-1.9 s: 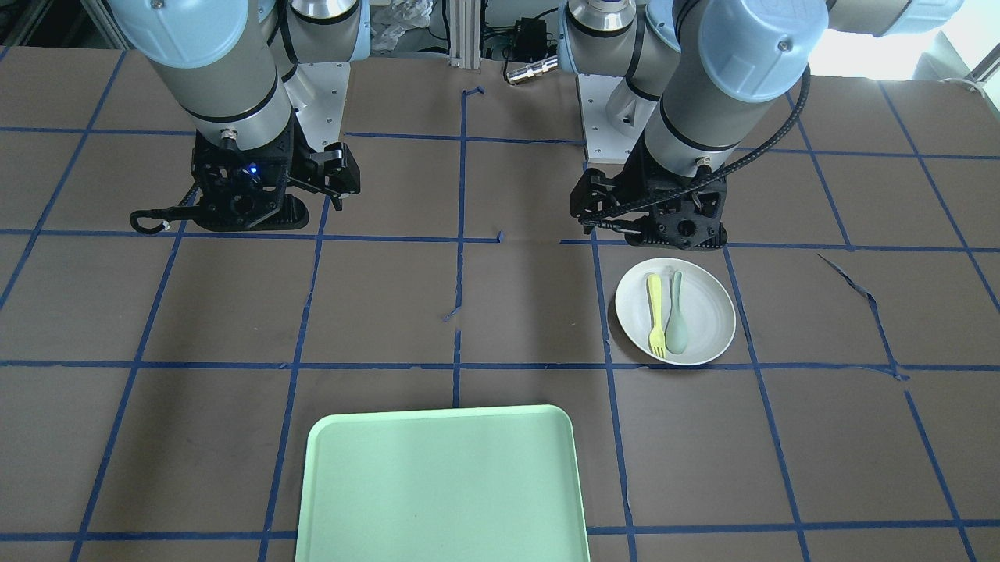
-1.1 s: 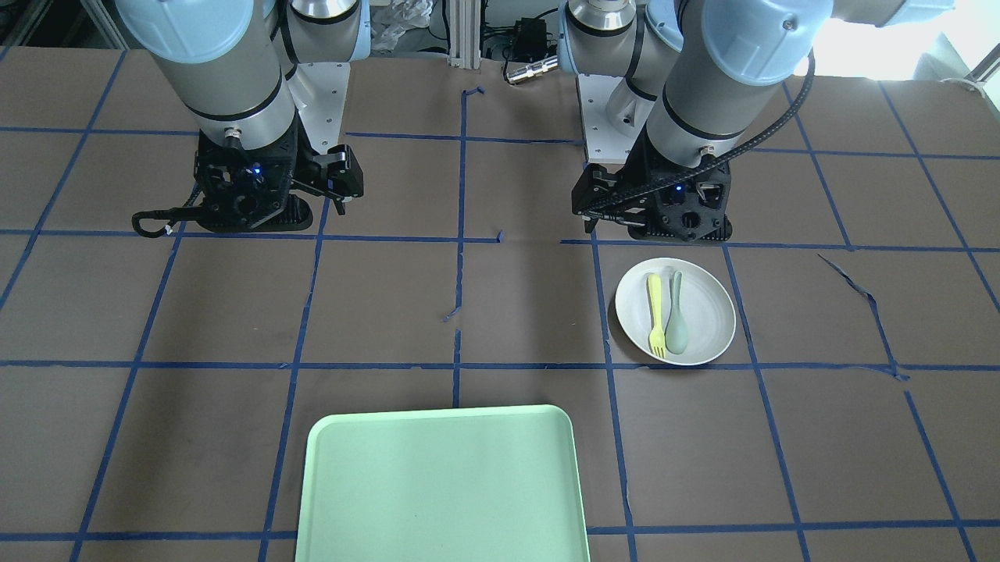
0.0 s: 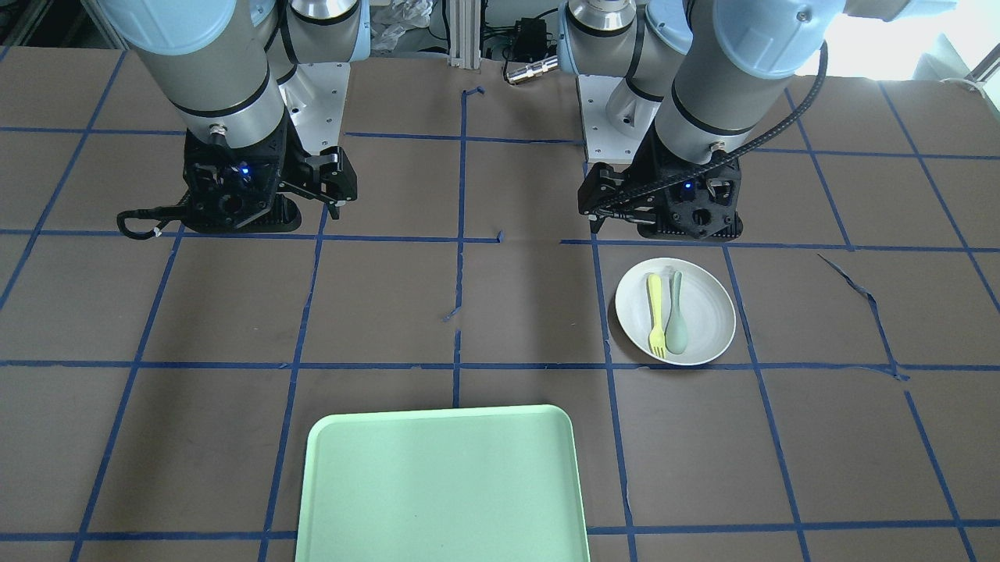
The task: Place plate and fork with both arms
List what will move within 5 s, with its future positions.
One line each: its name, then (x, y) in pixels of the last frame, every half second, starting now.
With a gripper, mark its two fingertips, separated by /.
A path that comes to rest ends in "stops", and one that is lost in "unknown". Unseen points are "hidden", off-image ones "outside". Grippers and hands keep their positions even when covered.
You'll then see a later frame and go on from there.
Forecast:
white round plate: (675, 311) (675, 311) (675, 311) (675, 311) (675, 311) (675, 311) (675, 311) (683, 321) (692, 330) (679, 354) (627, 399)
yellow plastic fork: (656, 315) (656, 315) (656, 315) (656, 315) (656, 315) (656, 315) (656, 315) (664, 327) (672, 338) (658, 363) (605, 410)
pale green spoon: (677, 314) (677, 314) (677, 314) (677, 314) (677, 314) (677, 314) (677, 314) (685, 324) (694, 334) (681, 356) (630, 399)
robot's left gripper: (666, 231)/(596, 228) (661, 232)/(591, 229) (685, 243)/(615, 241) (772, 285)/(711, 287) (779, 307)/(729, 303) (757, 315)/(714, 309) (743, 318)/(711, 312) (731, 320)/(725, 319) (750, 330)/(747, 329) (748, 336)/(745, 336) (693, 388)/(691, 388)

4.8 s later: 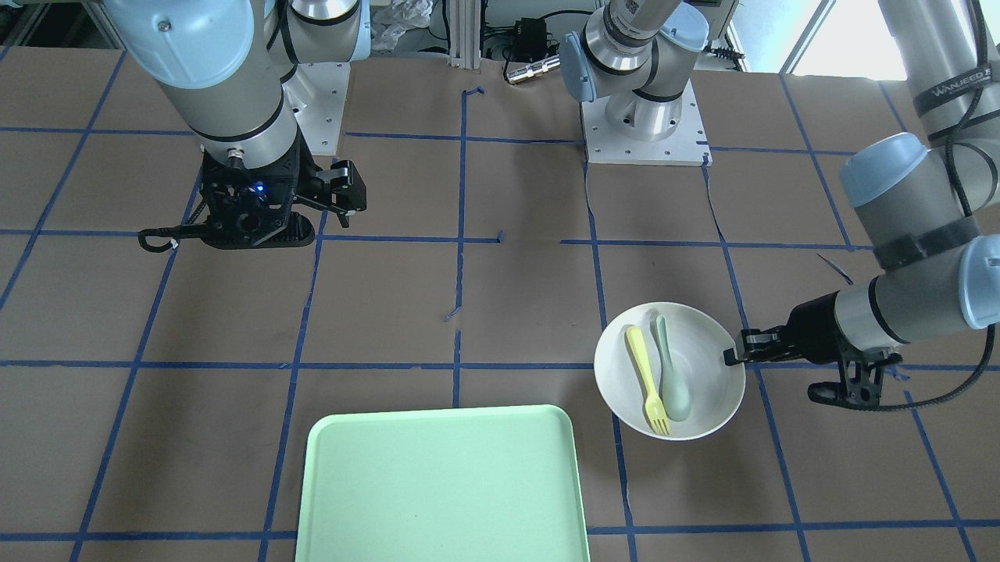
white round plate: (669, 370) (572, 439) (497, 484) (462, 488) (442, 490) stops
yellow plastic fork: (647, 379) (550, 450) (475, 496) (441, 499) (422, 501) stops
pale green spoon: (670, 370) (575, 438) (502, 483) (467, 487) (448, 490) stops
robot's left gripper: (727, 359)/(725, 359) (636, 428)/(634, 428) (556, 476)/(553, 476) (516, 480)/(513, 480) (511, 480)/(506, 480) (573, 469)/(521, 468) (681, 373)/(611, 374) (746, 273)/(670, 271) (766, 253)/(691, 254) (759, 249)/(686, 250) (757, 248)/(684, 248)
robot's right gripper: (343, 221)/(266, 224) (344, 220)/(267, 224) (345, 220)/(268, 223) (347, 220)/(270, 223) (347, 221)/(270, 225) (350, 268)/(272, 273) (358, 348)/(281, 354) (386, 405)/(335, 413) (410, 447)/(368, 457) (422, 472)/(384, 482) (425, 475)/(396, 483)

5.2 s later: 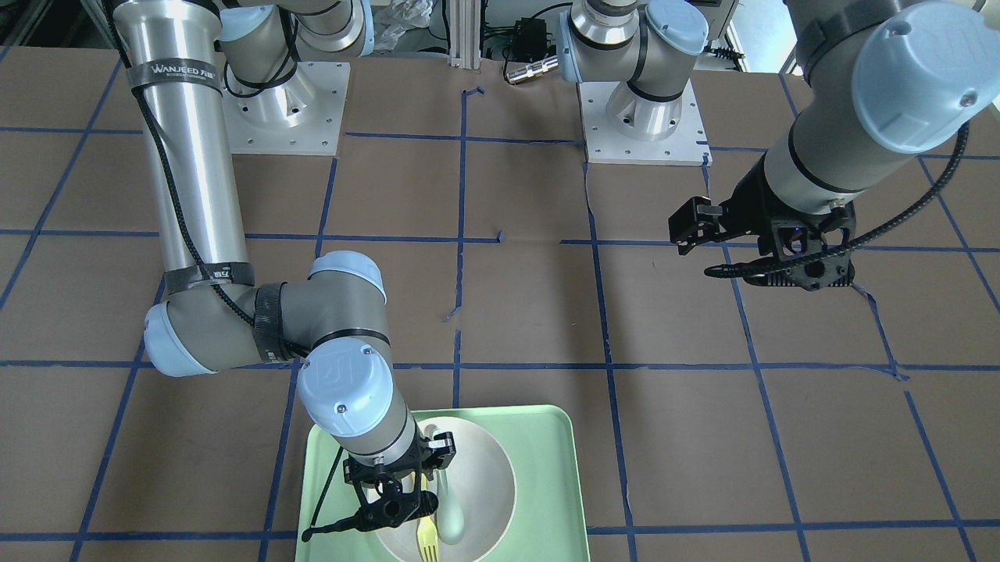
yellow plastic fork: (422, 501) (421, 503) (420, 504) (419, 506) (392, 507) (364, 509) (344, 511) stops
robot's left gripper: (756, 248)/(683, 248) (754, 248)/(681, 249) (753, 249)/(681, 250) (754, 250)/(681, 251) (753, 250)/(681, 251) (747, 250)/(675, 251) (746, 250)/(674, 251) (745, 250)/(673, 251) (727, 263)/(657, 264) (691, 260)/(619, 261) (694, 250)/(620, 251)
robot's right gripper: (429, 474)/(400, 482) (432, 475)/(404, 482) (426, 476)/(412, 480) (422, 472)/(408, 475) (370, 482)/(355, 484) (348, 492)/(334, 493) (357, 489)/(330, 491) (343, 429)/(274, 434) (309, 331)/(227, 334) (316, 250)/(233, 255) (320, 239)/(240, 243)

